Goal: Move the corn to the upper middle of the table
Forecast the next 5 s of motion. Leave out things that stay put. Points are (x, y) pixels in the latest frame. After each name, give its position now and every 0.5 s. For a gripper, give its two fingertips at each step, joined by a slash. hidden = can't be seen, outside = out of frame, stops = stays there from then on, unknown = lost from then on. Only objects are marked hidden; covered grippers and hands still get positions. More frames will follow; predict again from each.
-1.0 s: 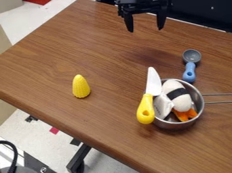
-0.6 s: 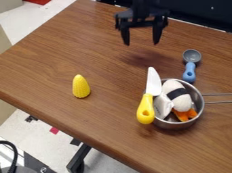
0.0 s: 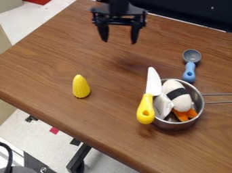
yellow toy corn: (81, 87) (81, 87) (81, 87) (82, 88) (86, 90) (86, 90) (86, 90) (87, 90) (88, 90) (90, 88) (96, 79)
black robot gripper: (105, 42)/(133, 44) (83, 51)/(108, 59) (66, 59)/(88, 69) (55, 64)/(75, 74) (56, 73)/(75, 85) (55, 58)/(75, 68) (66, 70)/(87, 81) (72, 79)/(93, 89) (76, 85)/(93, 94) (80, 88)/(95, 96) (86, 80)/(101, 87)

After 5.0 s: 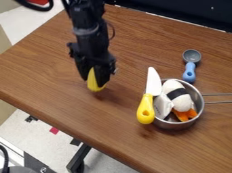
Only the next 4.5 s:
yellow toy corn: (96, 79) (122, 52) (152, 41) (165, 39) (168, 46) stops
black robot gripper: (86, 80)/(101, 87) (112, 55)/(130, 58) (141, 45)/(160, 46) (155, 43)/(174, 43) (158, 48)/(178, 48) (155, 42)/(179, 41) (151, 36)/(180, 34) (136, 27)/(165, 27) (122, 18)/(150, 19) (107, 8)/(135, 11)

